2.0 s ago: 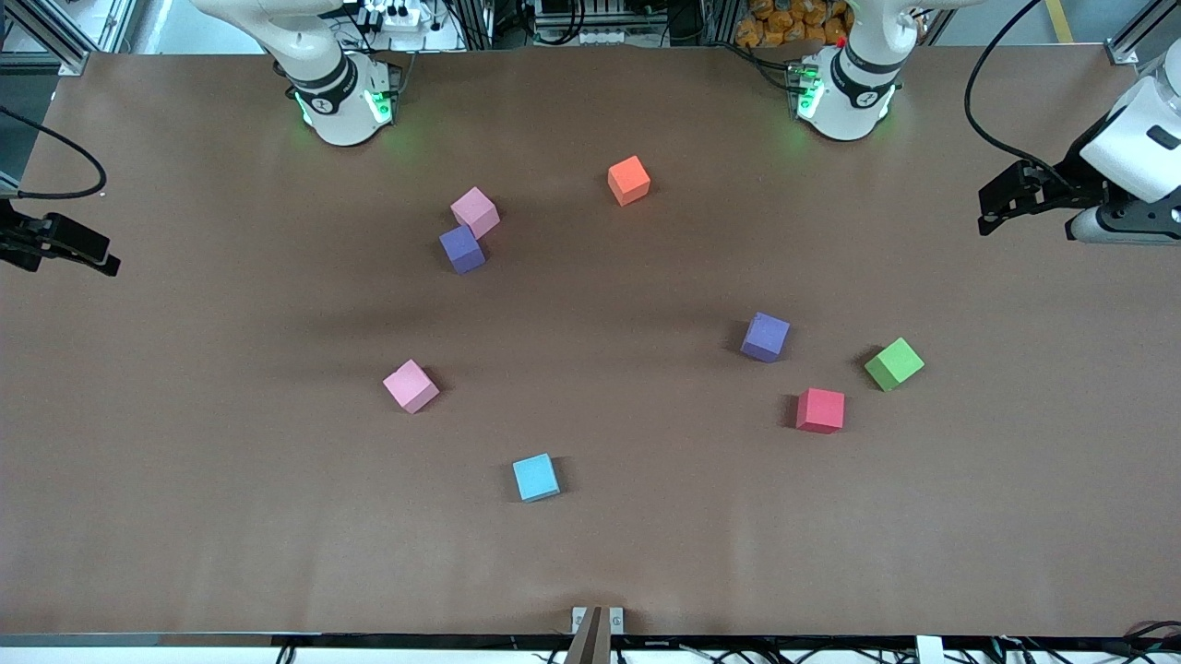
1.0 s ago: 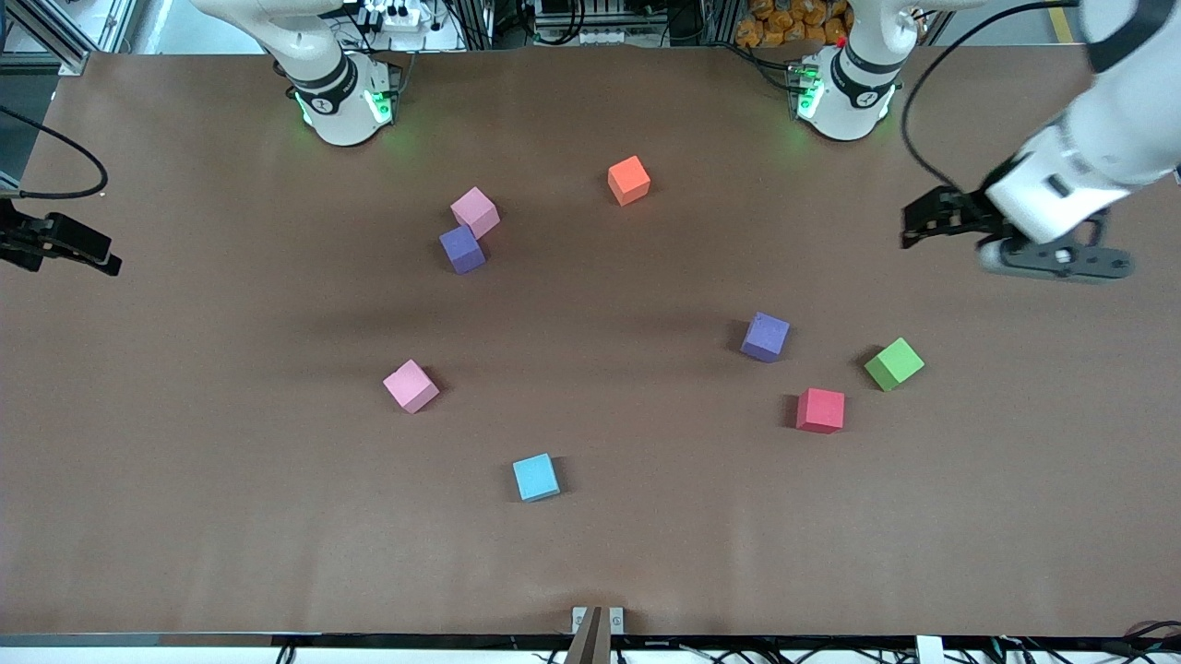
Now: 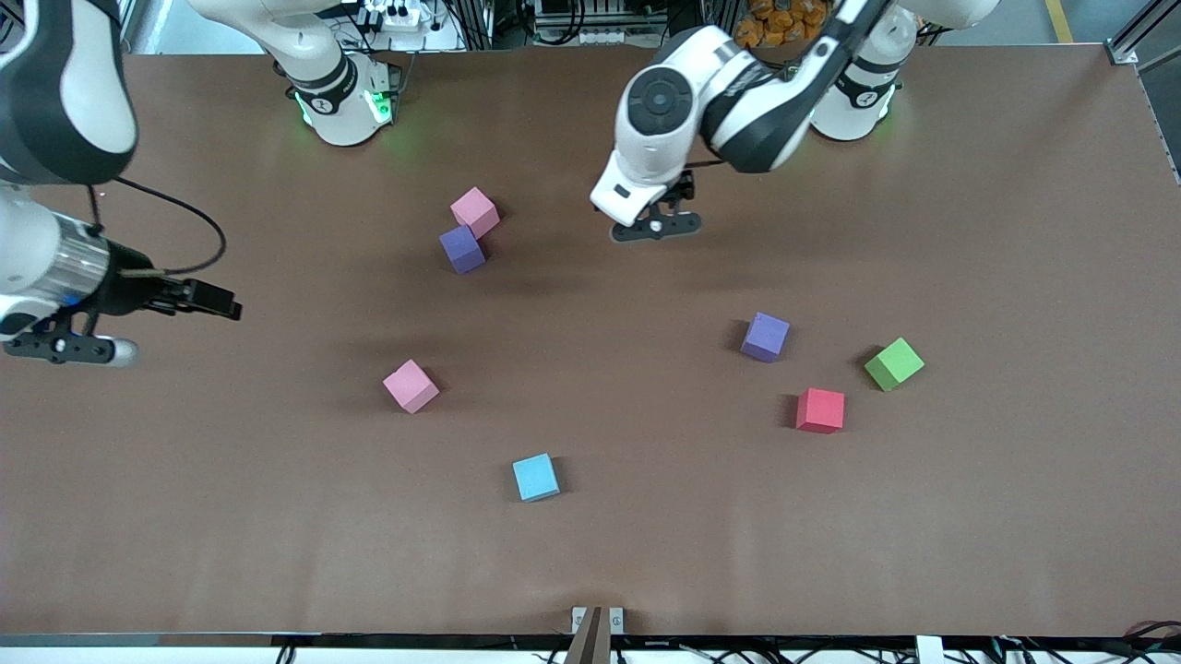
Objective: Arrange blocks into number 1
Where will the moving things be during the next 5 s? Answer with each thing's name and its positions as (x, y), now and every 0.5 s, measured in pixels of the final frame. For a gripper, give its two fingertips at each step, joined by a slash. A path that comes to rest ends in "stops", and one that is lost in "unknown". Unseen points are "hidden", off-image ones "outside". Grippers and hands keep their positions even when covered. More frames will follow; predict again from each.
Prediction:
pink cube: (411, 386) (411, 386) (411, 386) (411, 386) (411, 386) (411, 386) (412, 386) (413, 386) (414, 386) (418, 384) (467, 364)
robot's left gripper: (613, 210)/(665, 203) (599, 213)/(642, 198) (603, 198)/(644, 181) (610, 190)/(650, 173) (610, 188)/(635, 179) (594, 177)/(619, 173) (591, 177)/(617, 177) (590, 186)/(615, 185) (569, 194)/(614, 192) (642, 257)/(691, 245) (742, 309)/(793, 313)
robot's right gripper: (178, 308)/(237, 313) (272, 324)/(320, 347) (315, 349)/(355, 379) (362, 375)/(398, 405) (369, 379)/(404, 410) (378, 379)/(413, 409) (373, 372)/(408, 402) (377, 372)/(411, 402) (386, 376)/(420, 405) (403, 380)/(426, 397) (453, 364)/(482, 373)

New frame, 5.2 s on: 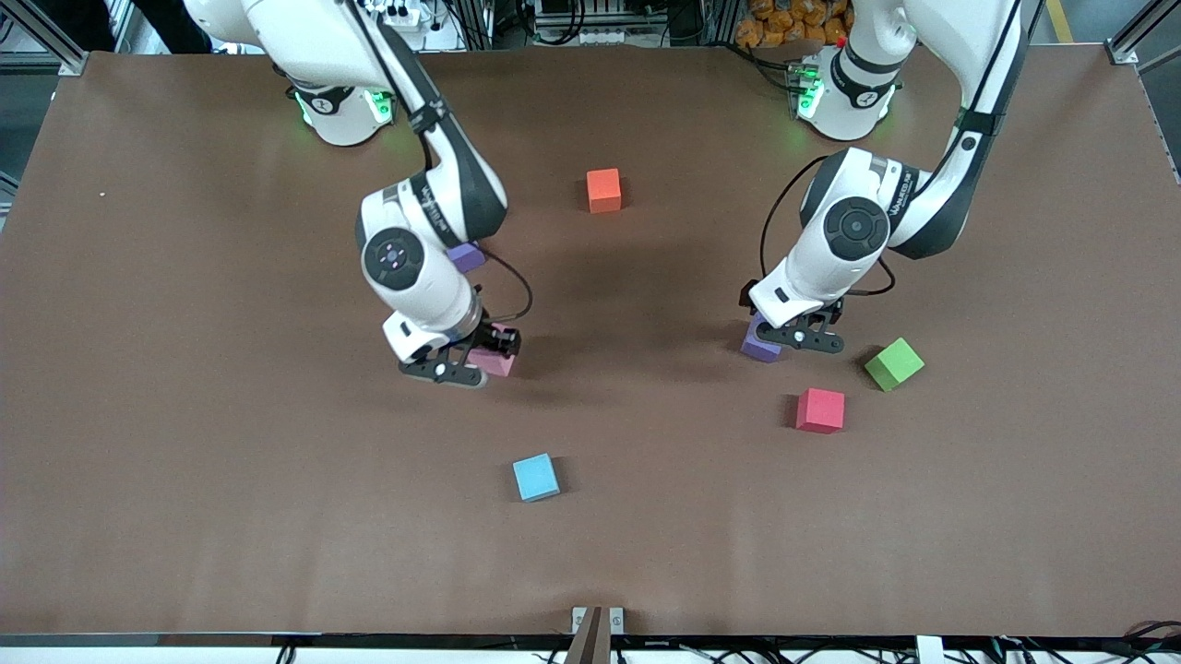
pink cube: (491, 354) (563, 299) (592, 261) (607, 240) (607, 229) (604, 220) (603, 220) (603, 220) (603, 220) hidden hidden
purple cube: (766, 338) (766, 338) (766, 338) hidden hidden (747, 332) (728, 328) (660, 304) (616, 269) hidden hidden
robot's left gripper: (753, 312)/(804, 321) (747, 322)/(795, 338) (749, 330)/(796, 346) (745, 331)/(792, 344) (745, 334)/(775, 339) (733, 330)/(761, 335) (714, 327)/(741, 331) (646, 298)/(673, 300) (600, 265)/(627, 263) (586, 255)/(613, 253) (588, 253)/(614, 252)
robot's right gripper: (475, 349)/(506, 354) (547, 296)/(578, 293) (578, 260)/(607, 256) (592, 240)/(620, 238) (595, 227)/(622, 225) (589, 223)/(618, 221) (562, 223)/(608, 223) (503, 225)/(548, 235) (472, 231)/(507, 257) (454, 217)/(485, 249) (448, 216)/(479, 249)

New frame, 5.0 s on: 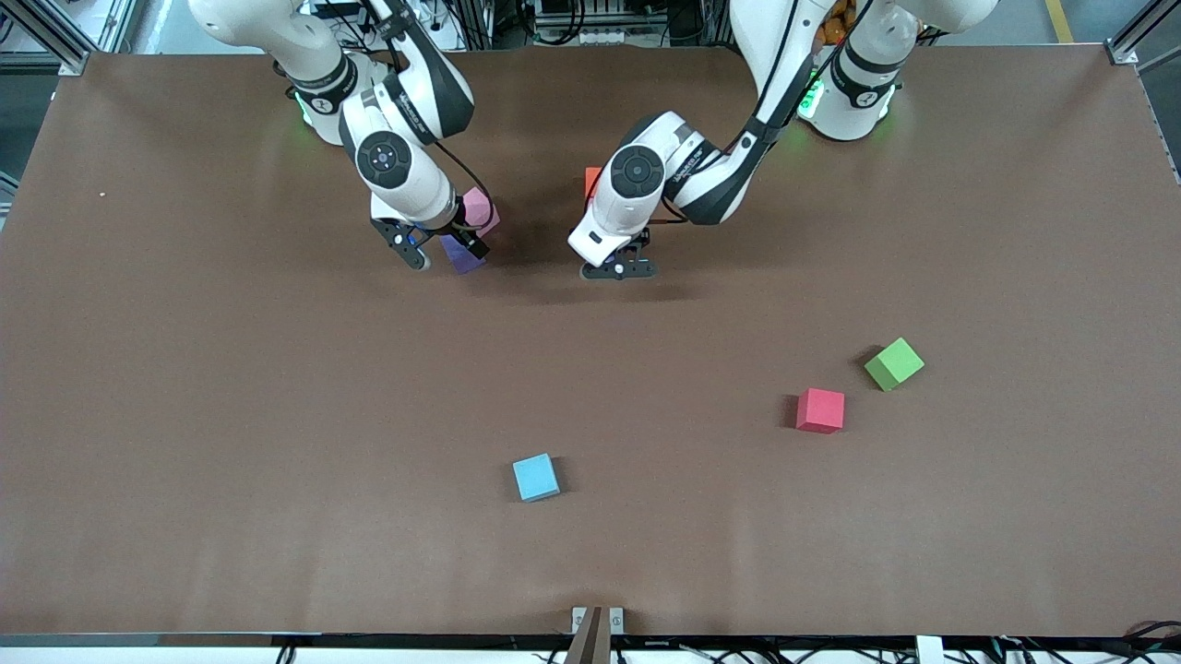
purple cube: (463, 249) (463, 249) (463, 249) (464, 250) (467, 252) (474, 263) (502, 287) (536, 312) (583, 304) (604, 299) (607, 294)
robot's left gripper: (588, 253)/(614, 252) (583, 253)/(620, 250) (579, 263)/(625, 258) (679, 330)/(731, 320) (798, 371)/(853, 372) (815, 387)/(868, 393) (815, 409)/(867, 416) (809, 411)/(860, 417) (801, 411)/(852, 417) (801, 412)/(843, 416) (800, 414)/(830, 417)
robot's right gripper: (448, 216)/(479, 249) (440, 223)/(471, 255) (439, 225)/(470, 256) (440, 235)/(467, 261) (448, 245)/(468, 263) (456, 254)/(475, 271) (475, 286)/(502, 297) (516, 311)/(547, 313) (564, 305)/(594, 303) (588, 302)/(616, 299) (590, 298)/(619, 295)

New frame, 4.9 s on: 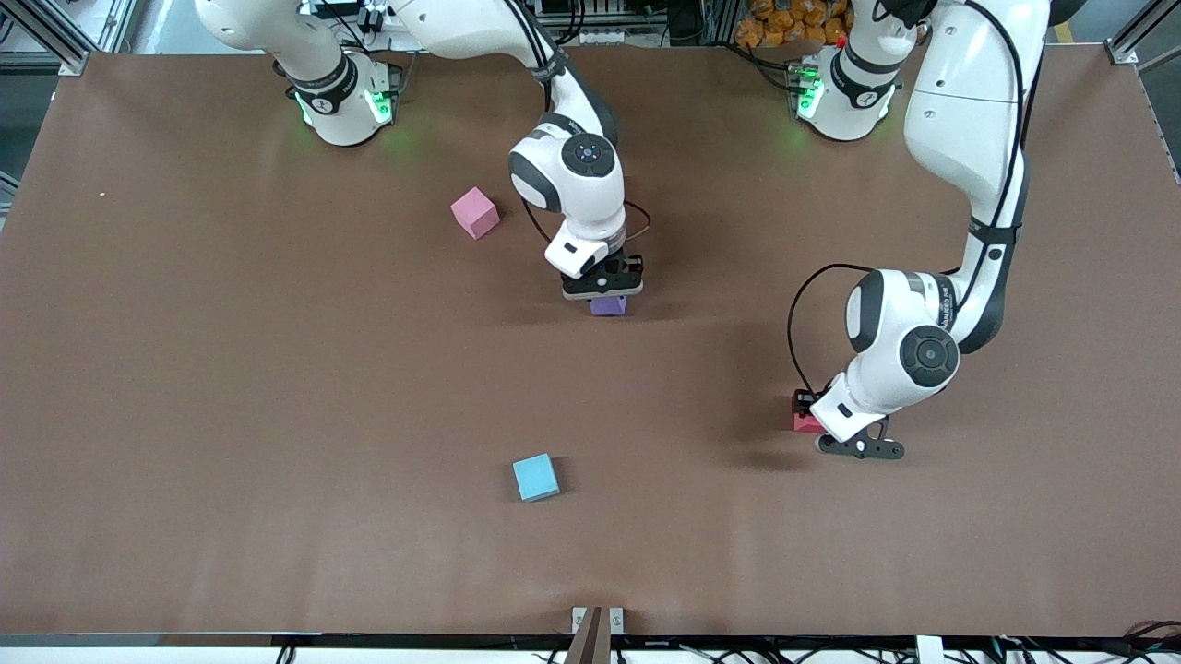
red cube: (816, 411) (806, 410) (800, 409) (783, 409) (721, 390) (654, 354) (614, 323) hidden (609, 306) stops
robot's left gripper: (802, 414)/(832, 417) (792, 413)/(822, 416) (787, 412)/(816, 415) (772, 414)/(801, 417) (707, 392)/(736, 392) (638, 354)/(667, 351) (599, 319)/(627, 316) (596, 313)/(624, 311) (592, 308)/(620, 306) (587, 318)/(635, 316) (645, 373)/(698, 363)
robot's right gripper: (590, 299)/(619, 296) (590, 292)/(621, 289) (587, 284)/(624, 281) (579, 284)/(626, 282) (522, 281)/(572, 285) (420, 267)/(473, 279) (313, 277)/(372, 282) (201, 294)/(265, 289) (130, 290)/(202, 285) (87, 271)/(162, 269) (85, 273)/(161, 271)

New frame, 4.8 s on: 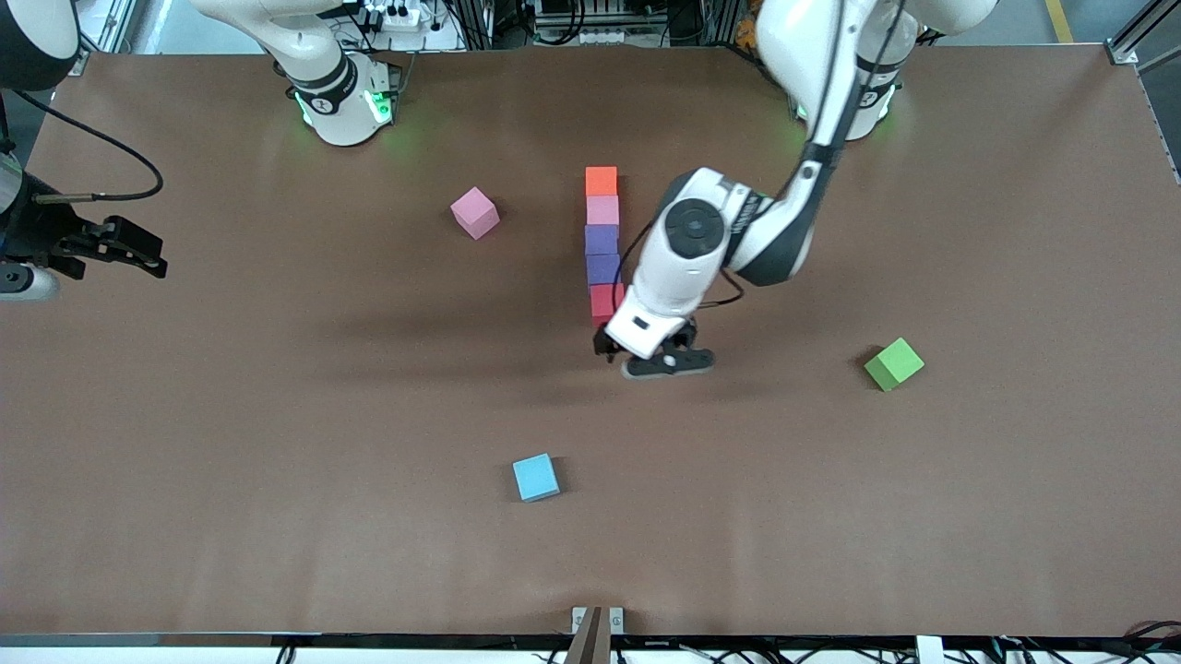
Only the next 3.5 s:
robot's left gripper: (608, 357)/(659, 351) (748, 385)/(805, 368) (932, 338)/(993, 322) (990, 288)/(1057, 271) (993, 277)/(1064, 263) (997, 259)/(1072, 250) stops

